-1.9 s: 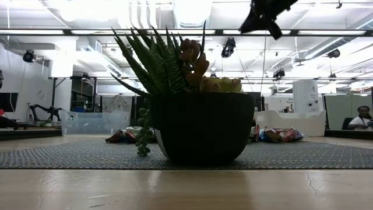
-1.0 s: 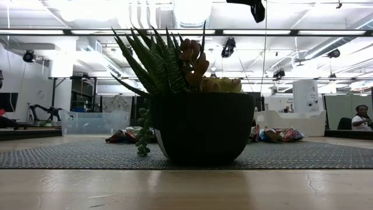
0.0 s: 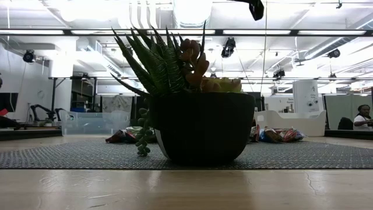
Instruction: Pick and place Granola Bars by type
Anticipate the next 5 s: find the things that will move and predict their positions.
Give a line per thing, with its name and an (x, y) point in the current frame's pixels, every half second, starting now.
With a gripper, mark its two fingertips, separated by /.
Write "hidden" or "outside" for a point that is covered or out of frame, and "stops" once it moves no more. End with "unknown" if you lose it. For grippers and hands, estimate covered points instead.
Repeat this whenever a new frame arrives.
robot's left gripper: outside outside outside outside (142, 18)/(142, 18) (142, 23)/(142, 23) (128, 14)/(128, 14) (126, 30)/(126, 30) (130, 17)/(131, 10) (144, 27)/(147, 15) (128, 42)/(138, 32)
robot's right gripper: outside outside outside outside outside outside outside outside outside outside (241, 3)/(241, 3)

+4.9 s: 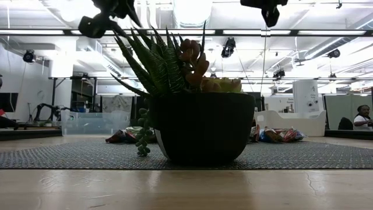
dark red wrapped granola bar: (119, 137) (119, 137) (119, 137) (119, 137) (119, 137) (119, 137) (119, 137) (119, 137) (119, 137) (118, 135) (125, 107)
robot's left gripper: (127, 39)/(137, 29) (119, 61)/(132, 55) (120, 85)/(134, 83) (124, 97)/(138, 96) (125, 111)/(138, 111) (121, 123)/(134, 125) (122, 129)/(136, 131) (120, 135)/(134, 137) (121, 136)/(132, 137) (123, 136)/(128, 137) (129, 111)/(134, 111)
robot's right gripper: (241, 3)/(241, 3) (241, 3)/(241, 3) (242, 6)/(242, 6) (242, 7)/(242, 7) (242, 7)/(242, 7) stops

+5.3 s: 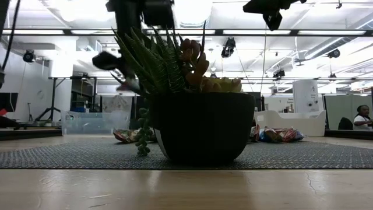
dark red wrapped granola bar: (131, 87) hidden hidden hidden (126, 80) (121, 94) (117, 104) (114, 109) (112, 112) (110, 121) (108, 131)
robot's left gripper: (137, 87)/(142, 86) (142, 56)/(146, 54) (139, 54)/(142, 52) (129, 63)/(133, 62) (127, 80)/(131, 79) (121, 96)/(125, 95) (116, 106)/(120, 106) (115, 112)/(119, 112) (109, 121)/(113, 121) (115, 120)/(119, 120) (116, 120)/(120, 120)
robot's right gripper: (243, 10)/(243, 10) (243, 10)/(243, 10) (243, 10)/(243, 10) (243, 10)/(243, 10) (244, 11)/(244, 11) (245, 16)/(245, 16) stops

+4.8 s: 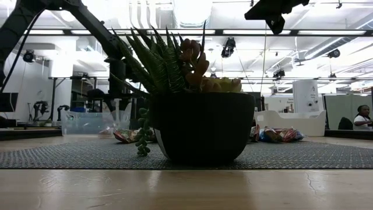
robot's left gripper: (116, 120)/(120, 120) (113, 115)/(117, 114) (122, 80)/(125, 78) (142, 44)/(142, 44) (163, 12)/(163, 12) (181, 10)/(181, 10) (197, 38)/(198, 37) (196, 38)/(203, 26) (174, 47)/(184, 37) (157, 59)/(168, 52) (150, 84)/(162, 80)
robot's right gripper: (245, 18)/(245, 18) (245, 19)/(245, 19) (245, 18)/(245, 18) (245, 18)/(245, 18) (245, 19)/(245, 19) (245, 19)/(245, 19) (245, 19)/(245, 19) (245, 22)/(245, 22) (246, 27)/(246, 27) stops

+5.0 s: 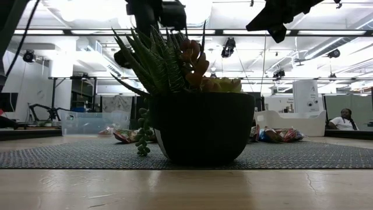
robot's left gripper: (150, 84)/(162, 80) (138, 95)/(151, 95) (132, 106)/(145, 107) (131, 118)/(145, 118) (127, 129)/(140, 130) (127, 135)/(141, 135) (128, 135)/(140, 135) (132, 135)/(137, 135) (135, 131)/(139, 130) (147, 100)/(151, 100) (157, 79)/(160, 79)

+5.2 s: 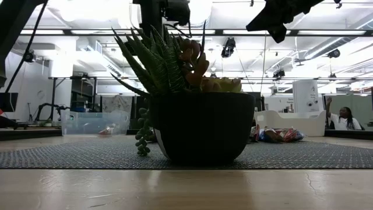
red and green wrapped granola bar: hidden hidden (129, 63) (116, 75) (106, 91) (103, 106) (104, 106) (104, 106) (104, 106) (104, 112) (103, 121)
robot's left gripper: (153, 75)/(156, 75) (139, 62)/(142, 62) (128, 64)/(131, 64) (112, 71)/(115, 71) (106, 97)/(109, 97) (103, 108)/(106, 108) stops

